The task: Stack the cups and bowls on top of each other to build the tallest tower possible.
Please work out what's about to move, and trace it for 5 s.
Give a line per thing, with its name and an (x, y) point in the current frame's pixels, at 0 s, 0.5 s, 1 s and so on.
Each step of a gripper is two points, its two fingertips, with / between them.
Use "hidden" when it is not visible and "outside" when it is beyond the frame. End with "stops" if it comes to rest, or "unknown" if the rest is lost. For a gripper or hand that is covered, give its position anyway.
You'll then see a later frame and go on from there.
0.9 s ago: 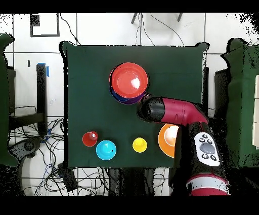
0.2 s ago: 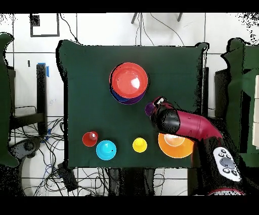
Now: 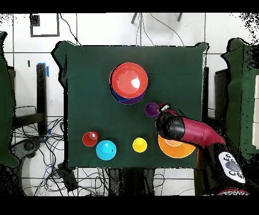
orange bowl: (176, 140) (178, 144) (182, 148) (189, 152) (192, 153) (192, 153) (192, 153) (191, 151) (188, 144) (189, 145) (196, 155)
gripper: (166, 105)/(171, 111) (164, 118)/(169, 124) (162, 126)/(168, 131) (165, 131)/(170, 137) (172, 136)/(177, 142) (176, 137)/(182, 143) (171, 140)/(177, 146) (165, 144)/(171, 148) (167, 148)/(173, 152) (169, 149)/(174, 153) (175, 149)/(176, 150)

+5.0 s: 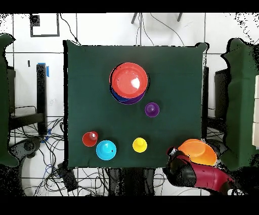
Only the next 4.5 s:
orange bowl: (196, 155) (197, 153) (199, 147) (203, 137) (199, 127) (188, 119) (181, 112) (174, 101) (162, 91) (160, 93)
gripper: (175, 149)/(176, 150) (177, 148)/(178, 148) (183, 142)/(183, 142) (191, 130)/(191, 130) (191, 118)/(191, 118) (179, 108)/(179, 108) (172, 102)/(172, 102) (159, 88)/(159, 88) (145, 82)/(145, 82) (144, 86)/(144, 86)

